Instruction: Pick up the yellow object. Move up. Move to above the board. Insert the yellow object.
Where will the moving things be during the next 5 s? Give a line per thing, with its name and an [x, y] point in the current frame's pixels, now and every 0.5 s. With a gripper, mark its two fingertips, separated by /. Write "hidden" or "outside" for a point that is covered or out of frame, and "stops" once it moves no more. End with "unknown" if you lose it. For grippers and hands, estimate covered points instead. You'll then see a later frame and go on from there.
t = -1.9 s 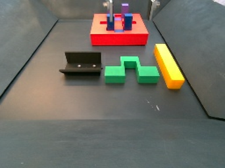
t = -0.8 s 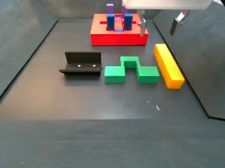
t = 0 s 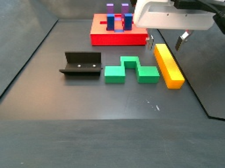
yellow bar: [169, 66] [169, 66] [169, 66] [169, 66] [169, 66] [169, 66] [169, 66] [167, 65] [168, 65] [168, 64] [174, 54]
gripper: [149, 48]/[175, 49] [149, 54]/[174, 54] [155, 57]/[179, 58] [152, 59]/[176, 60] [152, 62]/[176, 62] [152, 64]/[176, 64] [152, 64]/[176, 65] [158, 64]/[169, 64] [159, 63]/[170, 63] [160, 63]/[171, 63] [161, 59]/[172, 59]

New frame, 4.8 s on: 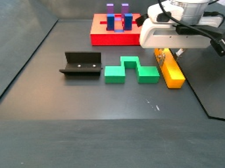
yellow bar: [169, 65] [181, 37] [187, 20] hidden hidden hidden hidden hidden hidden hidden hidden
gripper: [161, 64]/[172, 64] [165, 46]/[177, 47] outside outside outside outside outside outside outside outside outside

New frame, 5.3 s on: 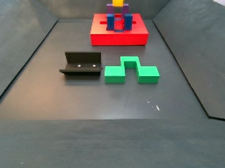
yellow bar: [118, 0] [117, 5] [117, 6] [117, 5] [118, 7] [119, 8] [118, 11] [117, 15] [118, 17] [118, 19] [118, 20]
gripper: outside [112, 5]/[121, 5] [112, 5]/[120, 5] [111, 5]/[120, 5] [115, 4]/[123, 4] [114, 7]/[122, 6] [114, 10]/[122, 9] [112, 15]/[120, 14] [112, 19]/[121, 18] stops

